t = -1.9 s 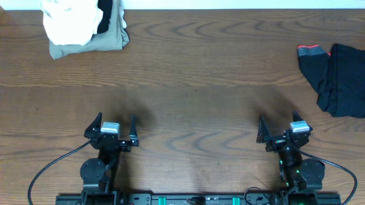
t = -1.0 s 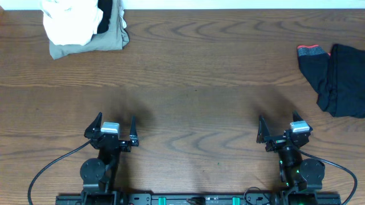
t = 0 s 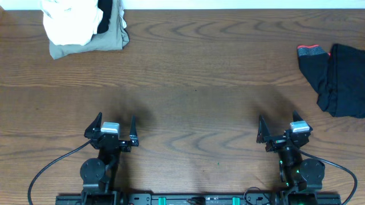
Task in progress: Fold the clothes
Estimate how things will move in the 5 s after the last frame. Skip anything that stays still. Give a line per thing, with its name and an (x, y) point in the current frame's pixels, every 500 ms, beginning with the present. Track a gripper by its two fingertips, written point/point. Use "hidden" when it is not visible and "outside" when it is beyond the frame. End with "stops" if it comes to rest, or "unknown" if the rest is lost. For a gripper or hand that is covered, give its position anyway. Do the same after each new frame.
black leggings with red waistband: (338, 79) (338, 79) (338, 79) (338, 79) (338, 79) (338, 79) (338, 79) (338, 79) (338, 79) (333, 76) (317, 76)
robot's right gripper: (262, 115)/(292, 112) (262, 115)/(292, 112) (260, 116)/(290, 112) (256, 118)/(271, 110) (270, 101)/(292, 97) (301, 52)/(331, 68) (306, 42)/(333, 57) (318, 54)/(337, 67) (305, 60)/(327, 69) (294, 64)/(316, 68) (299, 68)/(302, 68)

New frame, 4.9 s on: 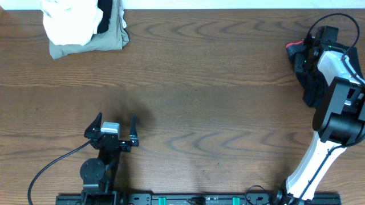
black leggings with red waistband: (327, 75) (280, 79) (251, 89) (232, 100) (213, 112) (213, 112) (215, 112) (218, 112) (221, 112) (230, 113) (244, 113)
robot's right gripper: (300, 68)/(305, 68) (258, 69)/(258, 69) (198, 109)/(200, 107) (181, 113)/(201, 101) (185, 82)/(211, 76) (184, 80)/(207, 78) (195, 80)/(206, 79) (204, 82)/(204, 82) (247, 75)/(247, 75) (312, 85)/(312, 85) (315, 90)/(347, 103)

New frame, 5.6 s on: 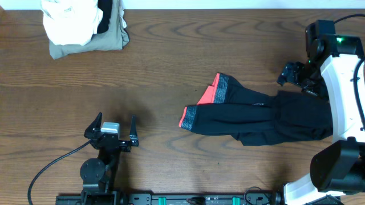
black leggings with red waistband: (259, 114) (259, 114) (259, 114) (259, 114) (251, 108) (238, 102) (222, 96) (212, 92) stops
robot's left gripper: (104, 114)/(134, 118) (104, 114)/(135, 118) (125, 115)/(152, 126) (129, 117)/(154, 127) (129, 117)/(154, 127) (129, 117)/(154, 127) (129, 117)/(154, 127) (131, 119)/(155, 127) stops
robot's right gripper: (285, 84)/(314, 98) (258, 90)/(286, 101) (208, 85)/(231, 89) (206, 94)/(227, 99) (212, 93)/(212, 93) (184, 71)/(184, 71) (162, 84)/(185, 85) (214, 91)/(241, 92) (224, 99)/(249, 100) (225, 100)/(243, 100) (236, 105)/(236, 105)

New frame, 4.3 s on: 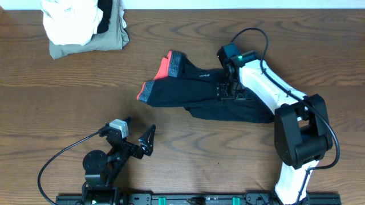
black leggings with red waistband: (212, 92) (213, 92) (214, 93) (217, 93) (227, 96) (230, 98) stops
robot's left gripper: (132, 119)/(155, 127) (132, 119)/(155, 127) (132, 119)/(155, 127) (132, 119)/(155, 127) (132, 119)/(155, 127) (132, 119)/(155, 127) (134, 120)/(154, 125) (139, 115)/(157, 117) (146, 103)/(164, 98) (142, 108)/(159, 97) (139, 101)/(151, 90)
robot's right gripper: (223, 100)/(244, 100) (230, 104)/(239, 103) (244, 98)/(244, 98) (295, 96)/(295, 96) (338, 111)/(338, 111) (343, 110)/outside (303, 84)/(316, 99) (262, 80)/(282, 90) (259, 85)/(282, 93) (259, 87)/(282, 95) (247, 89)/(270, 95)

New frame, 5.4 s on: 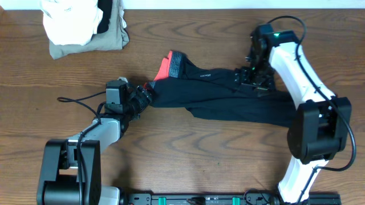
black leggings with red waistband: (230, 98) (230, 98) (214, 102) (211, 105) (211, 105) (211, 105) (211, 105) (211, 105) (206, 105) (197, 106) (190, 107)
robot's left gripper: (142, 101)/(153, 91) (145, 101)/(145, 101) (116, 115)/(116, 114) (107, 122)/(122, 105) (111, 111)/(128, 97) (114, 109)/(130, 96) (123, 106)/(123, 106) (118, 93)/(118, 93) (106, 90)/(107, 90) (91, 93)/(92, 93) (90, 91)/(90, 91)
robot's right gripper: (234, 91)/(258, 95) (208, 89)/(231, 90) (194, 89)/(218, 88) (171, 90)/(196, 87) (176, 92)/(201, 89) (186, 98)/(212, 96) (187, 98)/(213, 96) (193, 100)/(218, 97) (198, 99)/(223, 97) (205, 99)/(225, 99) (174, 111)/(186, 108)

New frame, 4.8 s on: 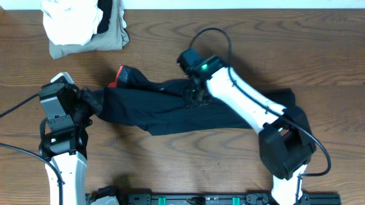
black leggings with red waistband: (193, 106) (187, 107) (182, 108) (182, 108) (182, 108) (182, 108) (182, 108) (182, 108) (182, 108) (182, 107) (180, 104)
robot's left gripper: (90, 92)/(91, 92) (86, 87)/(87, 87) (86, 74)/(90, 72) (74, 100)/(91, 80) (70, 130)/(80, 105) stops
robot's right gripper: (188, 106)/(200, 104) (164, 103)/(181, 98) (163, 102)/(181, 97) (151, 94)/(171, 80) (152, 104)/(168, 86) (152, 105)/(164, 89) (152, 110)/(163, 96) (155, 107)/(160, 100) (155, 96)/(155, 96) (157, 91)/(157, 91) (154, 80)/(154, 80)

